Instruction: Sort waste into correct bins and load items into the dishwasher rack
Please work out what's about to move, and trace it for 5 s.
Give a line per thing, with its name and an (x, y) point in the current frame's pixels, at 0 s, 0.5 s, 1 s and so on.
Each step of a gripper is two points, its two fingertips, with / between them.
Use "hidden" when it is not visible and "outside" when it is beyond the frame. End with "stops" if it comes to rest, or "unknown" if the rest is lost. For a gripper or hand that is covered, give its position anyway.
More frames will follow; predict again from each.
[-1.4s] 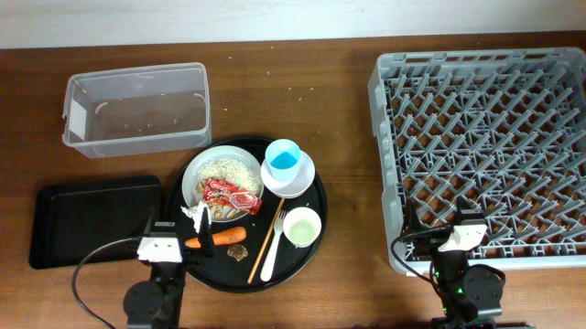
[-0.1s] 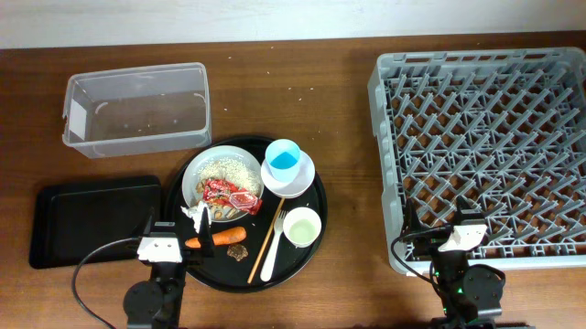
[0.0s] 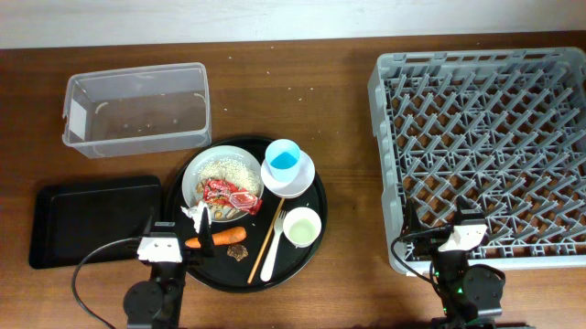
red wrapper: (231, 196) (231, 196) (231, 196) (232, 196) (241, 196) (246, 196) (249, 194) (227, 164) (149, 119) (146, 116) (144, 115)
robot's left gripper: (155, 208)/(204, 209) (155, 208)/(204, 209) (160, 212)/(209, 215) (176, 195)/(222, 197) (203, 191)/(227, 191) (208, 196)/(227, 195) (227, 202)/(230, 201) (205, 163)/(205, 163) (145, 127)/(170, 122) (176, 219)/(212, 211) (199, 229)/(214, 224)
robot's right gripper: (409, 200)/(456, 198) (409, 200)/(456, 198) (400, 206)/(445, 200) (400, 204)/(447, 205) (402, 209)/(449, 212) stops

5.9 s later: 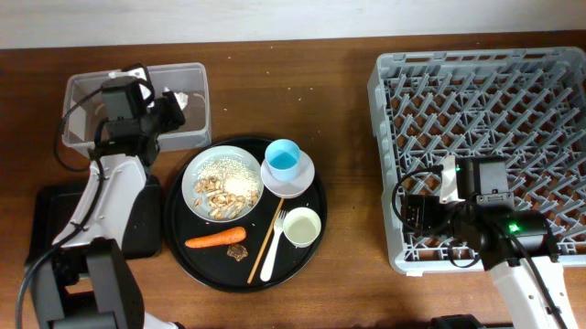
blue cup: (283, 160) (283, 160) (283, 160) (279, 158) (271, 154) (290, 155) (327, 164) (344, 163) (350, 157) (409, 171) (482, 190)
robot's left gripper: (145, 110)/(176, 100) (192, 151)/(235, 147) (233, 138)/(274, 136) (264, 154)/(277, 154) (268, 159)/(268, 159) (282, 145)/(282, 145) (308, 157)/(308, 157) (324, 159)/(324, 159) (329, 156)/(329, 156) (330, 157)/(330, 157) (238, 155)/(255, 150)
robot's right gripper: (403, 211)/(450, 214) (403, 213)/(450, 216) (403, 214)/(450, 217) (403, 214)/(450, 217) (403, 216)/(450, 219) (415, 196)/(457, 199) (387, 203)/(414, 187) (360, 196)/(374, 167) (355, 192)/(363, 158) (354, 181)/(359, 157) (413, 166)/(432, 166)

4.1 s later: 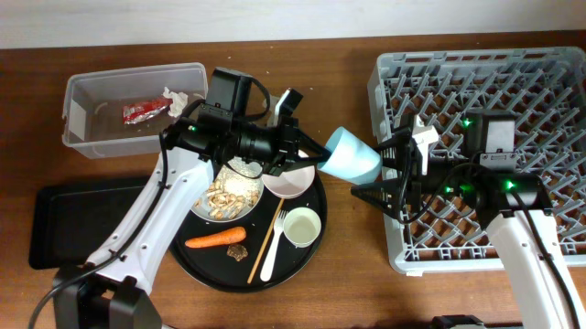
blue cup: (351, 156) (424, 175) (496, 194) (540, 207) (516, 213) (518, 213) (518, 213) hidden hidden (518, 213) (518, 213)
white cup: (301, 227) (301, 227) (301, 227) (301, 227) (301, 227) (301, 227) (292, 170) (307, 144) (318, 153) (311, 156) (394, 164)
robot's left gripper: (330, 157)/(330, 157) (328, 158)/(331, 155) (224, 153)/(242, 148) (220, 155)/(238, 150) (224, 173)/(247, 168) (275, 219)/(295, 222) (278, 153)/(278, 153) (293, 148)/(293, 148) (304, 152)/(304, 152) (302, 150)/(305, 148) (227, 161)/(248, 156)
robot's right gripper: (353, 190)/(360, 156) (354, 179)/(360, 157) (454, 165)/(477, 172) (524, 200)/(554, 224) (487, 177)/(527, 206) (439, 178)/(484, 193) (416, 175)/(451, 177) (329, 174)/(334, 142) (322, 168)/(326, 144) (316, 171)/(319, 151) (452, 135)/(478, 138)

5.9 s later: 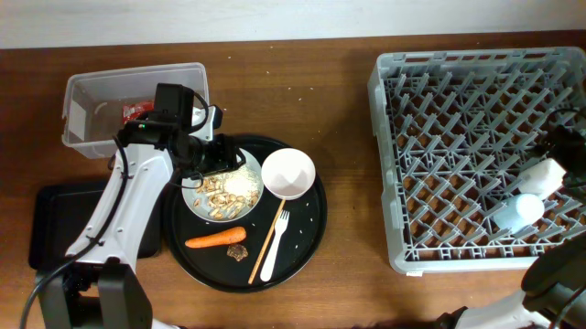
pink bowl: (288, 174) (288, 174) (288, 174) (288, 174) (314, 163) (452, 109) (560, 72) (519, 89) (478, 105) (462, 111) (462, 111)
robot's left gripper: (222, 167)/(245, 161) (183, 194)/(215, 186) (175, 196)/(207, 186) (175, 196)/(207, 186) (175, 196)/(207, 186) (175, 195)/(207, 186) (175, 194)/(207, 185) (177, 191)/(209, 181) (177, 191)/(209, 181) (179, 192)/(211, 182) (179, 197)/(213, 189)
robot's right gripper: (530, 153)/(564, 187) (336, 140)/(377, 133) (302, 167)/(327, 162) (312, 169)/(320, 168) (309, 175)/(314, 174) (382, 106)/(382, 106) (575, 80)/(575, 80) (517, 97)/(517, 97) (428, 133)/(471, 134) (376, 144)/(426, 149) (273, 212)/(317, 209)

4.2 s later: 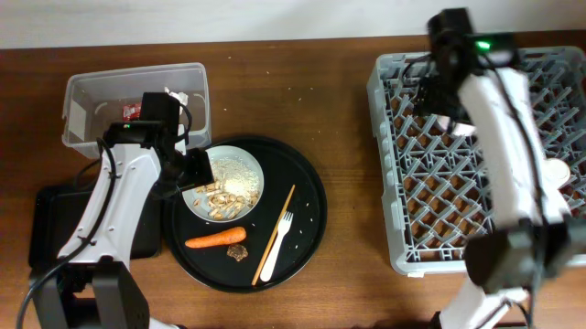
white plastic fork: (277, 246) (277, 246) (277, 246) (293, 238) (320, 224) (346, 211) (402, 201) (407, 202) stops
wooden chopstick: (274, 235) (274, 235) (274, 235) (280, 234) (290, 232) (301, 230) (305, 229) (306, 229) (379, 195) (418, 185) (410, 194)
grey plate: (223, 184) (223, 184) (223, 184) (225, 187) (228, 193) (232, 199) (233, 201) stops
round black tray: (245, 214) (245, 214) (245, 214) (249, 216) (255, 220) (261, 223) stops
carrot: (217, 239) (217, 239) (217, 239) (222, 242) (231, 248) (240, 254) (244, 256) stops
brown food scrap: (237, 252) (237, 252) (237, 252) (243, 255) (254, 259) (264, 263) (268, 264) stops
rice and peanut shells: (226, 187) (226, 187) (226, 187) (228, 191) (232, 197) (236, 203) (237, 206) stops
robot's left gripper: (177, 190)/(209, 181) (191, 195)/(224, 189) (179, 197)/(213, 189) (179, 197)/(213, 189) (179, 197)/(213, 189) (179, 197)/(213, 189) (179, 197)/(213, 190) (179, 197)/(213, 190) (179, 197)/(213, 189) (184, 196)/(217, 188) (199, 191)/(233, 185)
robot's right gripper: (431, 111)/(483, 121) (341, 159)/(390, 160) (276, 233)/(313, 231) (297, 223)/(332, 222) (295, 229)/(318, 229) (306, 217)/(307, 217) (408, 170)/(417, 170) (292, 217)/(313, 213) (339, 179)/(339, 179) (423, 177)/(424, 177) (417, 170)/(448, 172)

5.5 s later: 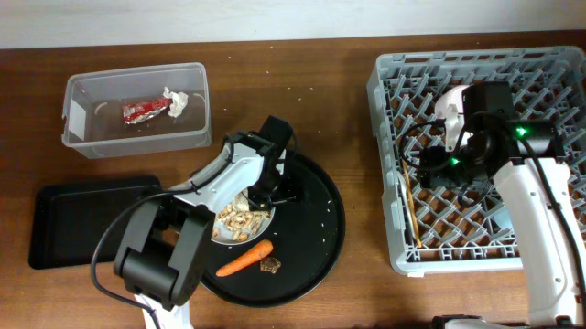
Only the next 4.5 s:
grey plate: (233, 205) (232, 205) (212, 199) (140, 195) (106, 190) (110, 181) (141, 178) (256, 177) (273, 194) (305, 158)
round black tray: (263, 227) (263, 227) (248, 226) stops
carrot: (245, 260) (245, 260) (238, 261) (236, 261) (236, 261) (236, 261) (236, 261) (236, 261) (236, 262) (236, 269)
brown food scrap: (270, 265) (270, 265) (262, 263) (261, 262) (261, 262) (261, 262) (261, 262) (261, 262) (263, 264) (267, 277)
rice and peanut shells: (237, 209) (235, 209) (215, 202) (146, 203) (107, 224) stops
robot's left gripper: (273, 208)/(304, 203) (269, 219)/(288, 218) (250, 222)/(250, 222) (190, 180)/(190, 180) (112, 169)/(112, 169) (106, 162)/(106, 162) (110, 162)/(110, 162) (296, 188)/(296, 188) (151, 174)/(193, 164) (144, 176)/(185, 164)
robot's right gripper: (419, 177)/(451, 179) (418, 182)/(449, 184) (416, 185)/(446, 187) (416, 188)/(446, 191) (416, 189)/(446, 191) (416, 189)/(446, 191) (416, 190)/(446, 192) (416, 193)/(447, 195) (330, 191)/(369, 186) (298, 215)/(298, 215)

